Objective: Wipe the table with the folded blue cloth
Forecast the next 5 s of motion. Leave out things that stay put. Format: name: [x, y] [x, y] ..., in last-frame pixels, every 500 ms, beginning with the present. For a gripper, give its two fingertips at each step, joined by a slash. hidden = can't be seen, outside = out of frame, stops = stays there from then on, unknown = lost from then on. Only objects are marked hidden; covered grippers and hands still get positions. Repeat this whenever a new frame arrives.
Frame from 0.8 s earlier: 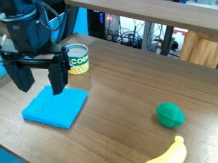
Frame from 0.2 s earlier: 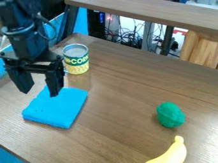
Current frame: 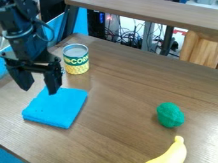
folded blue cloth: [56, 107] [56, 107] [58, 107] [63, 109] [85, 107] [111, 103] [123, 105] [109, 117] [79, 131] [88, 122] [94, 116]
black robot gripper: [26, 91]/[52, 95] [29, 98]/[53, 102] [34, 104]/[56, 109] [42, 109]/[64, 114] [66, 106]/[87, 112] [93, 101]/[113, 108] [104, 103]/[125, 111] [89, 114]/[109, 125] [57, 129]/[77, 142] [67, 120]/[87, 131] [71, 118]/[92, 129]

